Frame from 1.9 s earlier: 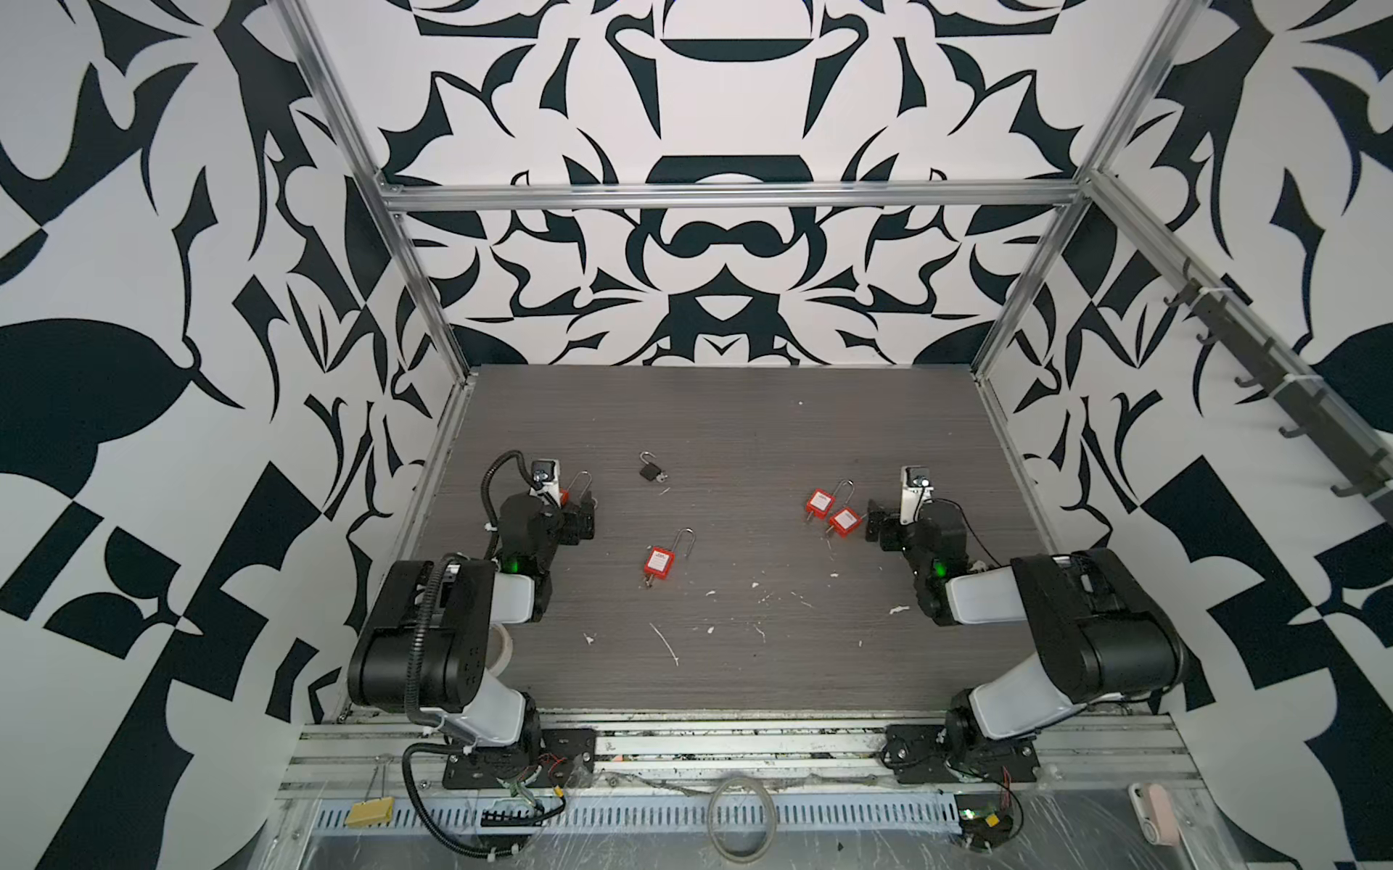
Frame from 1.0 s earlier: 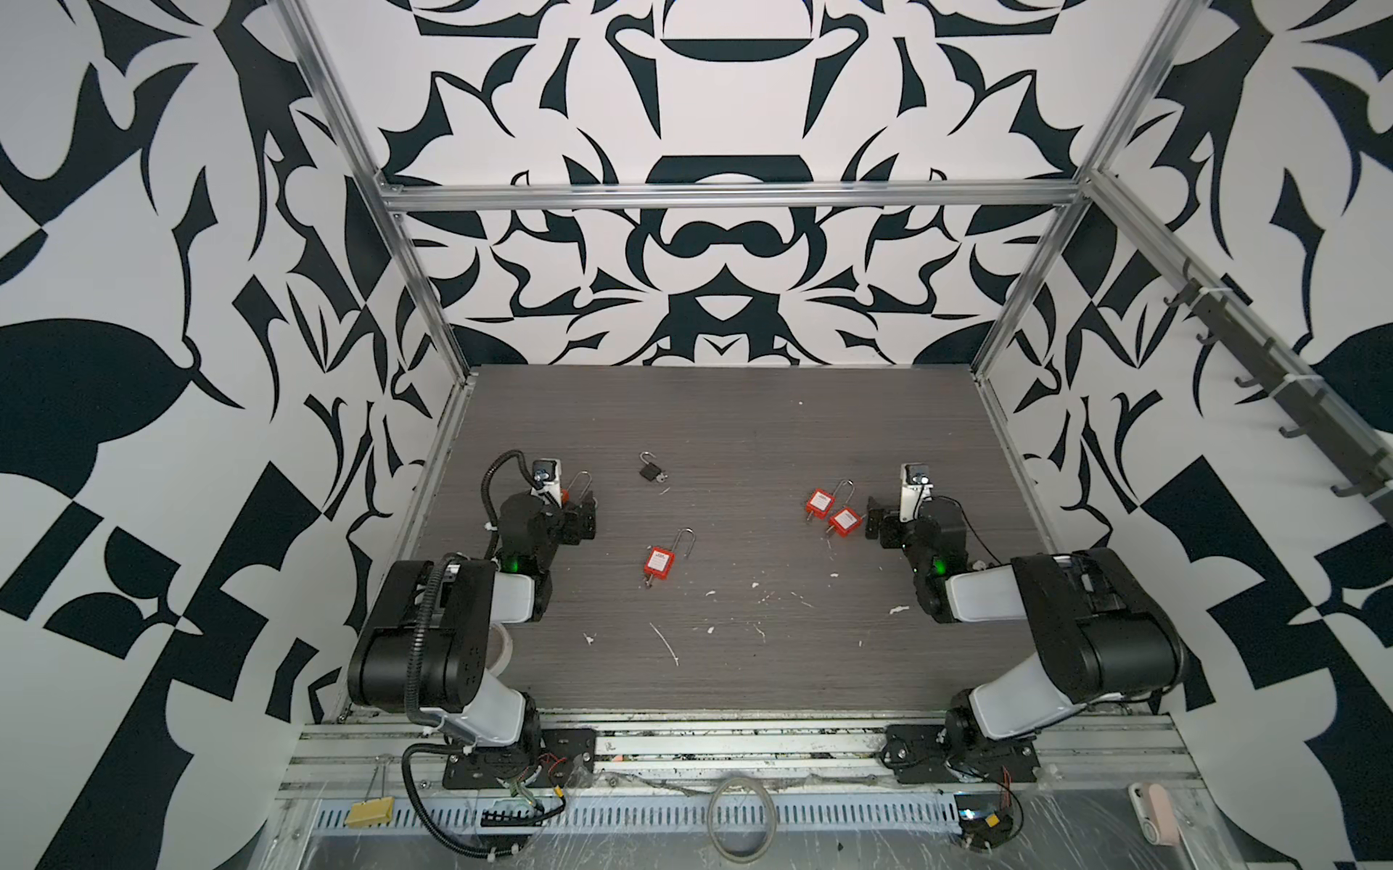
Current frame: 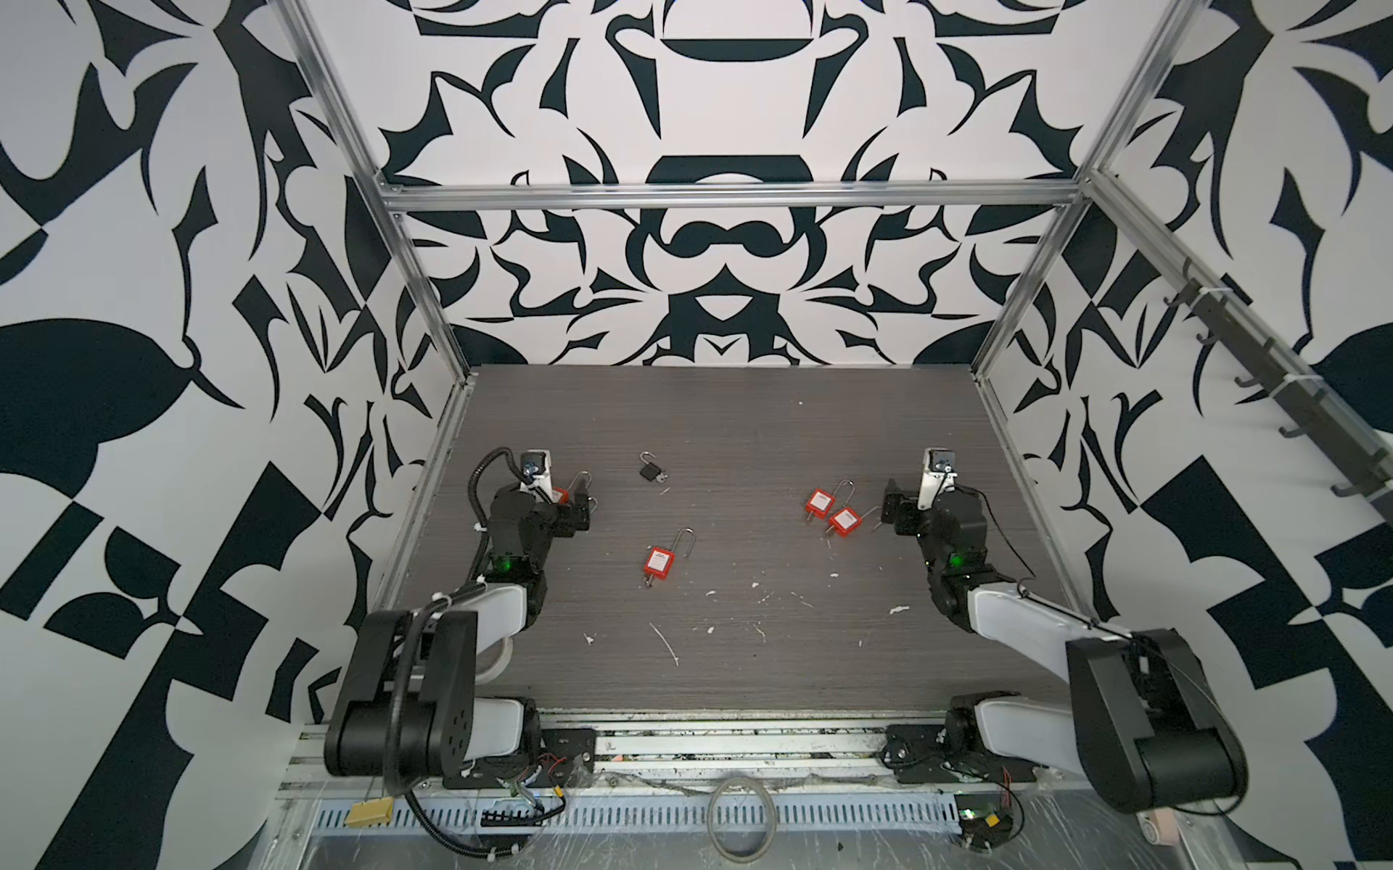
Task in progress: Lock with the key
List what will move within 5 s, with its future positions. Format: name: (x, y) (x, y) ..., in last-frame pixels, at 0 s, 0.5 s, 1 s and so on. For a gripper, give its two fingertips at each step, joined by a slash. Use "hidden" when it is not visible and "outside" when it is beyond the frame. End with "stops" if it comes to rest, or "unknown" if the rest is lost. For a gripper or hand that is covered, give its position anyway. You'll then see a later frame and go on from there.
robot's left gripper: (525, 481)/(580, 481) (562, 468)/(616, 466) (601, 511)/(652, 507) stops
robot's right gripper: (893, 482)/(947, 485) (880, 484)/(918, 494) (850, 523)/(885, 541) (842, 505)/(875, 524) (843, 509)/(874, 526) (836, 510)/(866, 526) (829, 515)/(861, 525) (830, 518)/(864, 531) (833, 510)/(860, 527) stops

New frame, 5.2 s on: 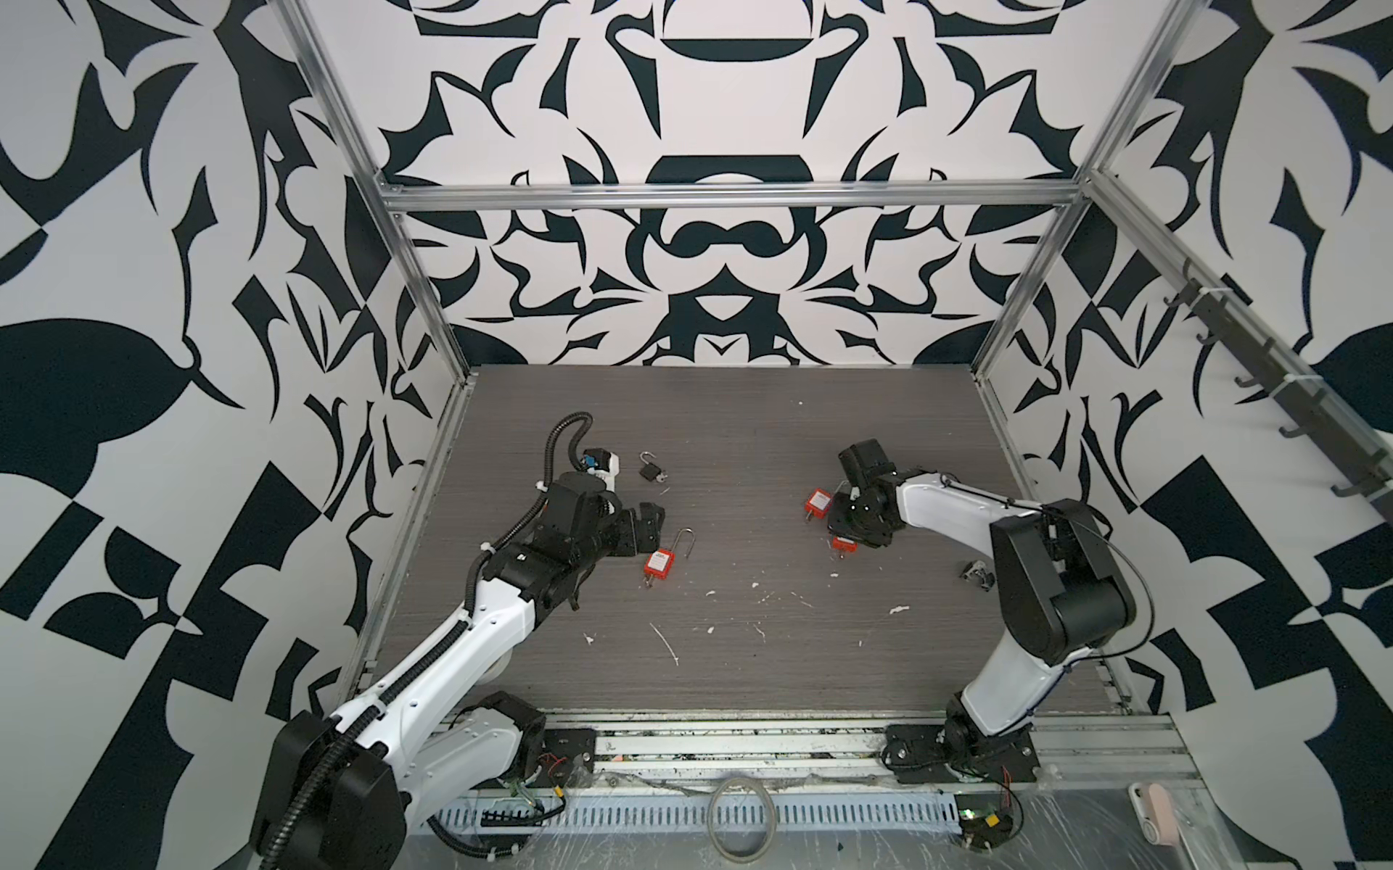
red padlock: (847, 533) (821, 565) hidden (797, 561) (793, 566) (787, 574) (782, 582) stops
robot's left gripper: (610, 513)/(662, 512) (612, 514)/(664, 513) (615, 515)/(667, 515) (617, 503)/(670, 509) (681, 504)/(702, 537) (724, 541)/(726, 577) (739, 553)/(740, 582) (744, 569)/(744, 580) (746, 578)/(746, 581) stops
robot's right gripper: (836, 528)/(856, 534) (809, 563)/(830, 561) (806, 579)/(832, 571) (805, 582)/(822, 572) (800, 590)/(805, 568) (794, 596)/(794, 571) (789, 604)/(787, 579) (786, 607)/(785, 582) (786, 616)/(782, 567) (792, 618)/(789, 579) (790, 612)/(788, 592)

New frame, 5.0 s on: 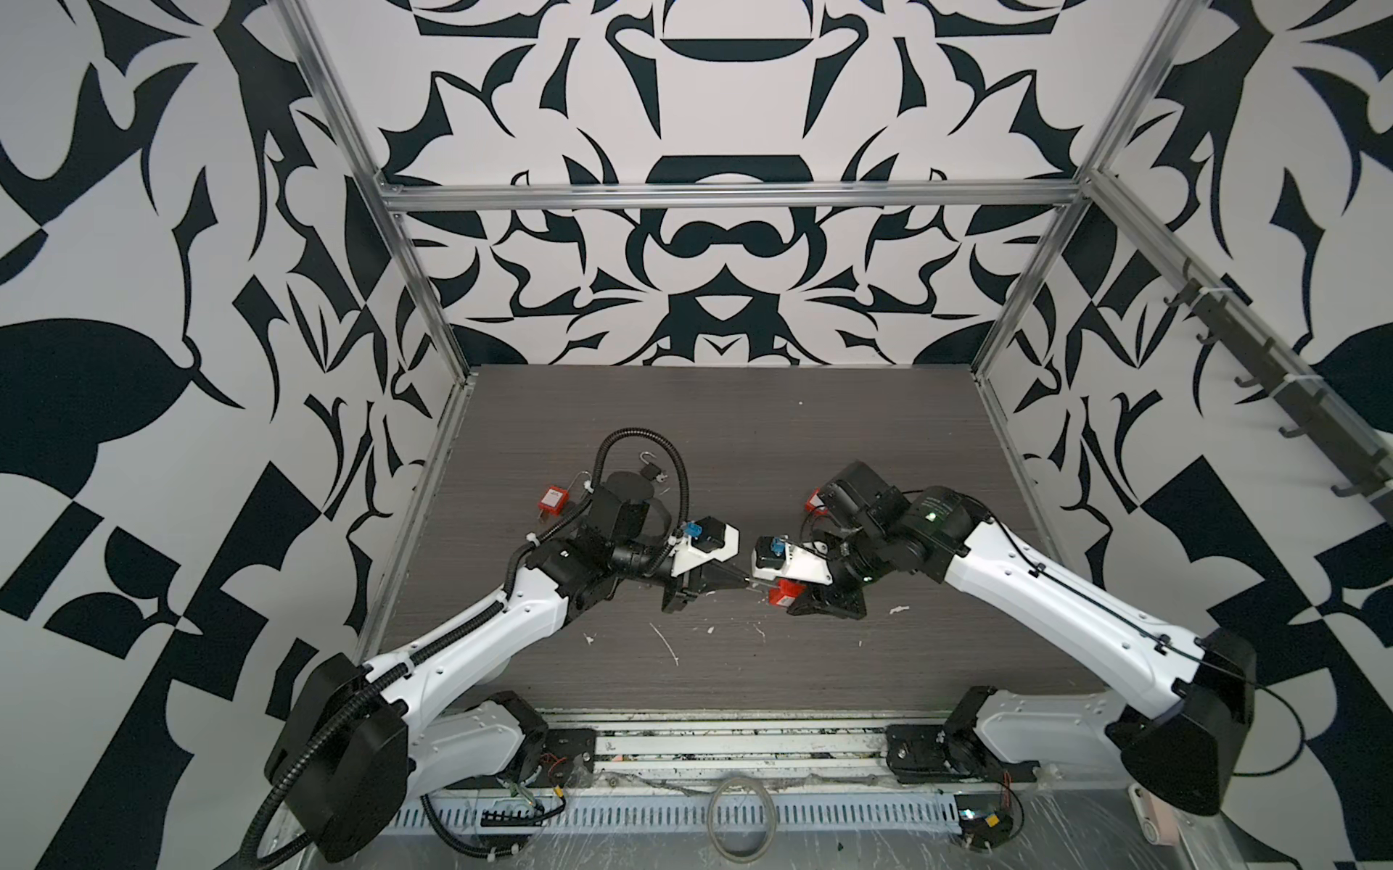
robot's right gripper: (790, 612)/(788, 592) (789, 608)/(788, 594) (790, 608)/(789, 595) (792, 609)/(790, 595) (785, 602)/(784, 588) (787, 608)/(786, 595) (786, 608)/(783, 571) (821, 605)/(820, 556) (806, 591)/(805, 562) (791, 580)/(790, 566) (790, 584)/(787, 555)

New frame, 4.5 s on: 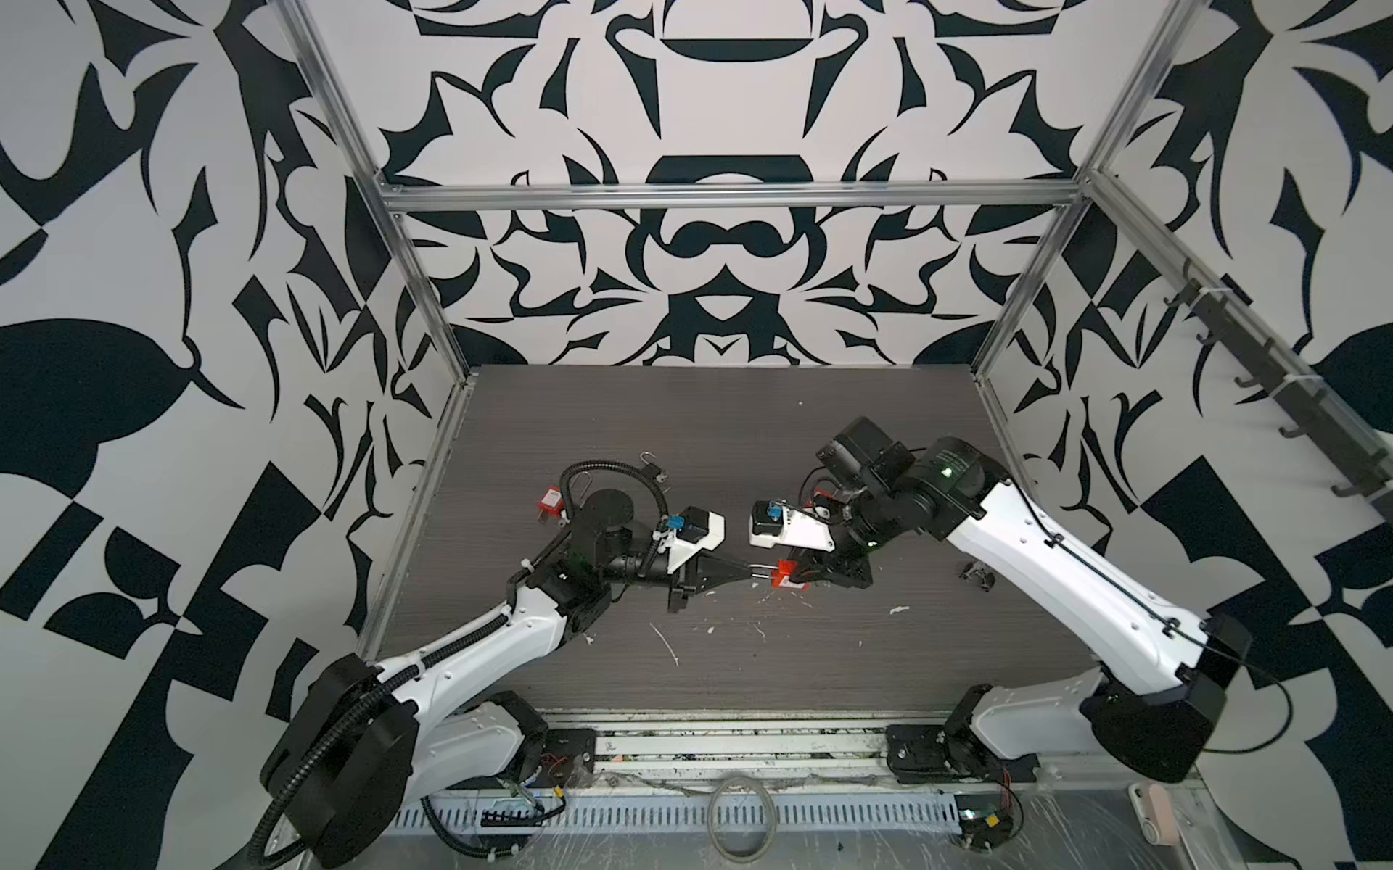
robot's right gripper: (791, 580)/(790, 566) (790, 584)/(787, 555) (839, 577)/(838, 537) (838, 590)/(839, 555) (822, 590)/(824, 558) (830, 593)/(831, 552) (832, 594)/(831, 562) (828, 589)/(827, 569) (825, 577)/(825, 566) (829, 582)/(829, 560) (821, 577)/(822, 570)

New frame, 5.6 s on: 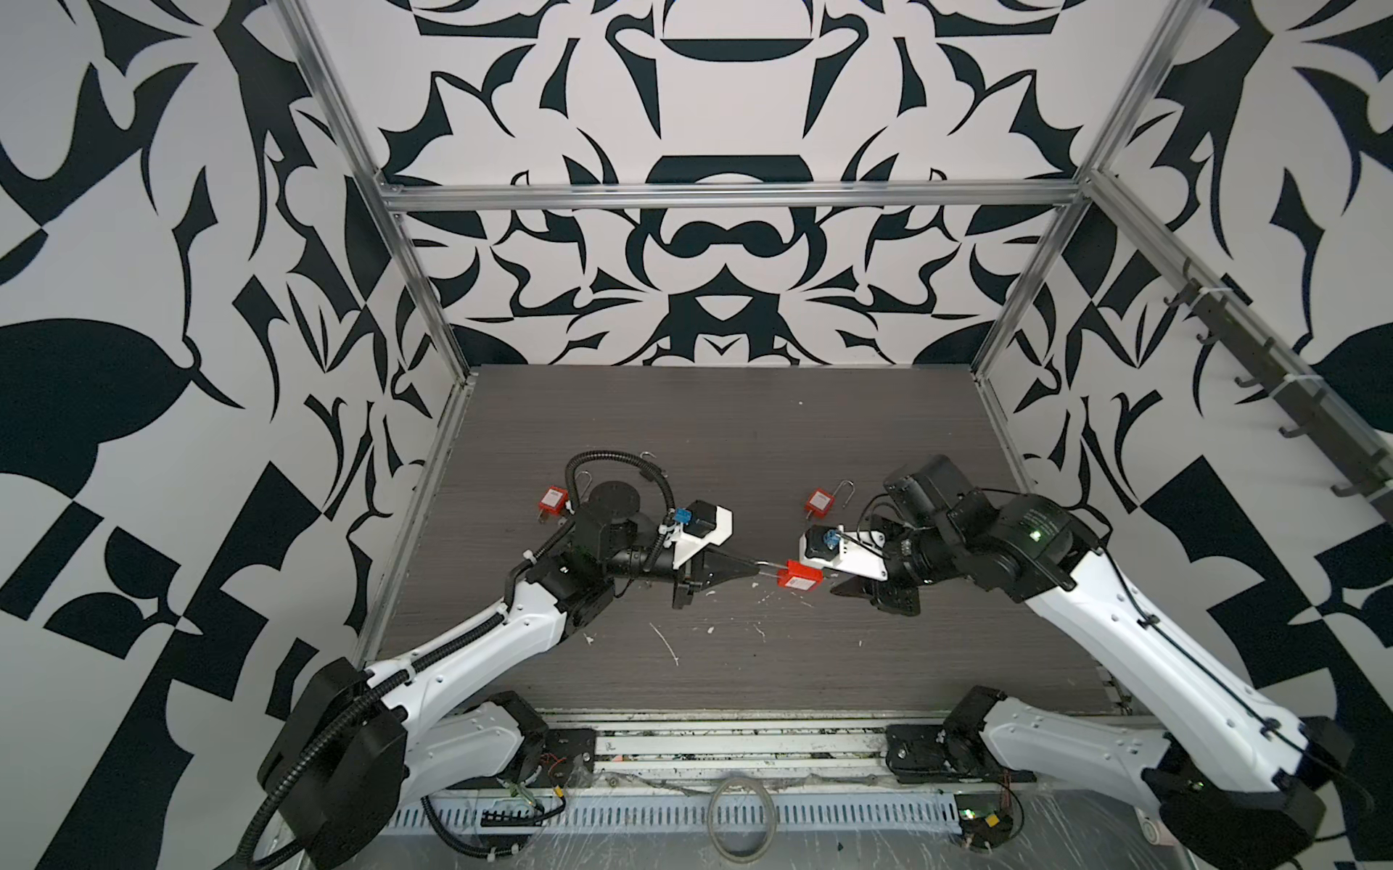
red padlock: (794, 574) (794, 580) (792, 585) (784, 572) (778, 549) (779, 538) (774, 549) stops
robot's left gripper: (758, 566)/(758, 568) (760, 566)/(760, 569) (757, 571)/(757, 574) (744, 559)/(744, 562) (743, 528)/(743, 530) (757, 520)/(758, 521) (757, 538)/(758, 539) (759, 544)/(759, 546) (767, 529)/(768, 533) (753, 506)/(764, 525) (687, 480)/(707, 501)
robot's right gripper: (834, 592)/(833, 570) (828, 594)/(827, 583) (824, 598)/(824, 597) (838, 613)/(837, 611) (861, 598)/(861, 597) (858, 566)/(858, 565) (848, 566)/(849, 566) (833, 584)/(834, 584) (827, 589)/(828, 589) (815, 588)/(816, 588) (791, 565)/(791, 565)

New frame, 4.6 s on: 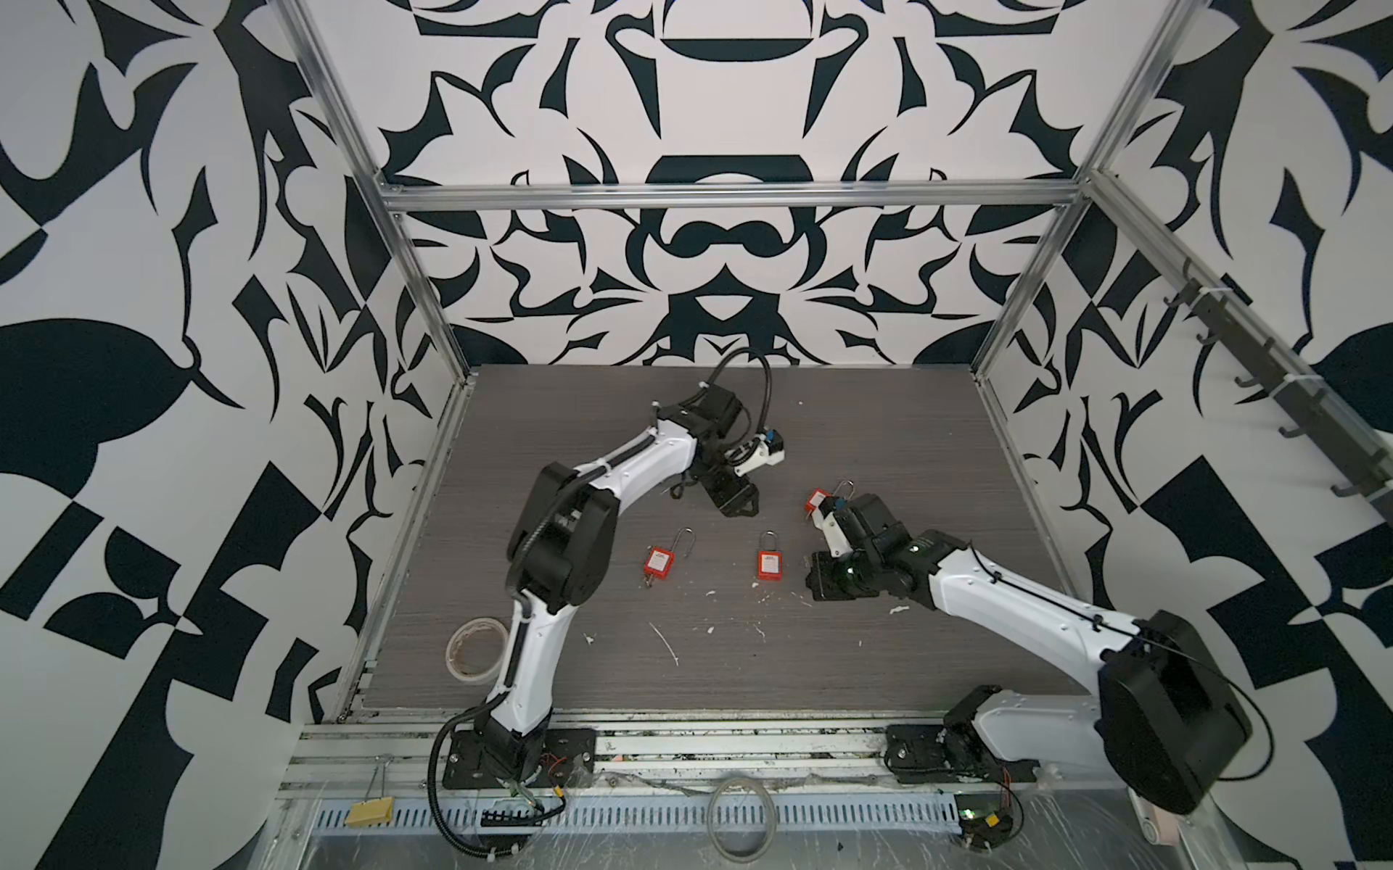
red padlock: (823, 500) hidden hidden (823, 500) (823, 500) (823, 501) (825, 502) (825, 502) hidden hidden (813, 530)
robot's left gripper: (741, 492)/(754, 511) (678, 493)/(698, 514) (675, 497)/(696, 517) (678, 492)/(699, 510) (677, 503)/(697, 521) (679, 503)/(698, 520) (680, 506)/(699, 522) (681, 506)/(699, 522) (684, 503)/(702, 519) (697, 506)/(711, 526) (733, 483)/(738, 513)
robot's right gripper: (808, 583)/(809, 583) (790, 566)/(791, 566) (788, 567)/(809, 567) (817, 504)/(849, 510) (803, 500)/(841, 509) (809, 507)/(838, 512) (815, 508)/(847, 510) (814, 512)/(841, 513) (816, 509)/(838, 509) (817, 509)/(835, 501) (813, 553)/(821, 530)

